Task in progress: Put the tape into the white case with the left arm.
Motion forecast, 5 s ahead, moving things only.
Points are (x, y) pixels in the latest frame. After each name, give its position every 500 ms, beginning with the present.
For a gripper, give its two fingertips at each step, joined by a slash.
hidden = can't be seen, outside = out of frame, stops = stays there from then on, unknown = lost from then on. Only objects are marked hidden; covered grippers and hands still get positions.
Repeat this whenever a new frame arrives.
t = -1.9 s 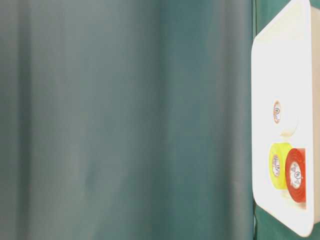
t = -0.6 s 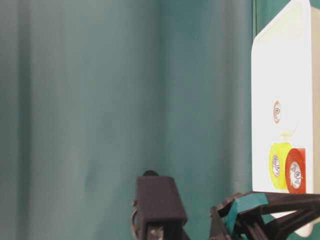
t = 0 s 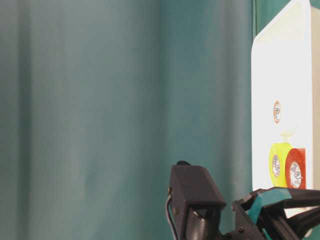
black tape roll: hidden hidden hidden hidden hidden (286, 141) (279, 118) (287, 109) (298, 104) stops
robot's left gripper: outside outside outside outside (284, 161)/(295, 171) (263, 124)/(272, 128) (260, 106)/(269, 109) (259, 104)/(271, 108) (254, 105)/(284, 115) (231, 119)/(260, 133) (219, 161)/(246, 181)

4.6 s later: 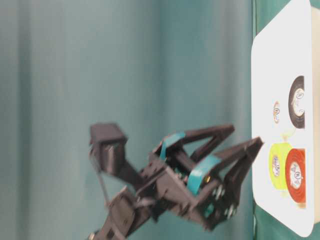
robot's left gripper: (226, 126)/(255, 141) (217, 171)/(243, 193) (210, 215)/outside outside outside outside (293, 204)/outside outside outside outside outside

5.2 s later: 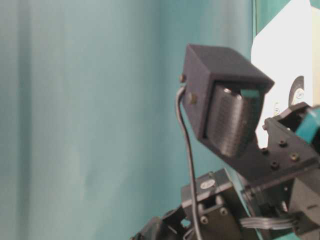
teal tape roll: hidden hidden hidden hidden (259, 97) (254, 73) (267, 65) (283, 62) (292, 60) stops
robot's left gripper: outside outside outside (284, 110)/(295, 117) (258, 97)/(266, 100) (255, 70)/(263, 71) (245, 66)/(267, 66) (243, 68)/(272, 69) (228, 102)/(256, 111) (232, 150)/(260, 168) (232, 210)/outside

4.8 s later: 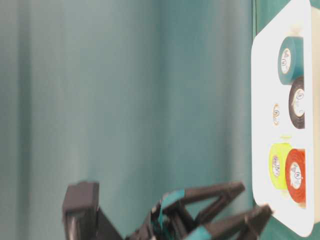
robot's left gripper: (233, 182)/(260, 208) outside outside outside (249, 237)/outside (274, 180)/(318, 229) (307, 102)/outside outside outside outside outside

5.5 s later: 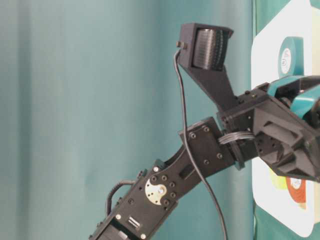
blue tape roll: hidden (319, 85) (304, 80) (278, 57) (276, 53) (294, 47) stops
robot's left gripper: outside outside (307, 79)/(319, 84) (281, 51)/(291, 53) (276, 48)/(285, 49) (267, 46)/(298, 49) (253, 52)/(279, 56) (241, 83)/(267, 94) (241, 135)/(263, 148) (231, 158)/(250, 171) (215, 156)/(231, 167)

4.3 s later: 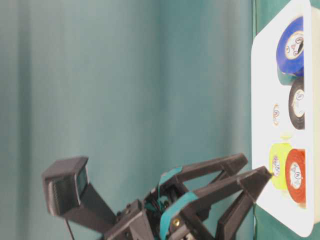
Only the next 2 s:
robot's left gripper: (234, 156)/(254, 171) (220, 151)/(238, 162) (216, 157)/(232, 169) (190, 187)/(201, 206) (192, 225)/outside

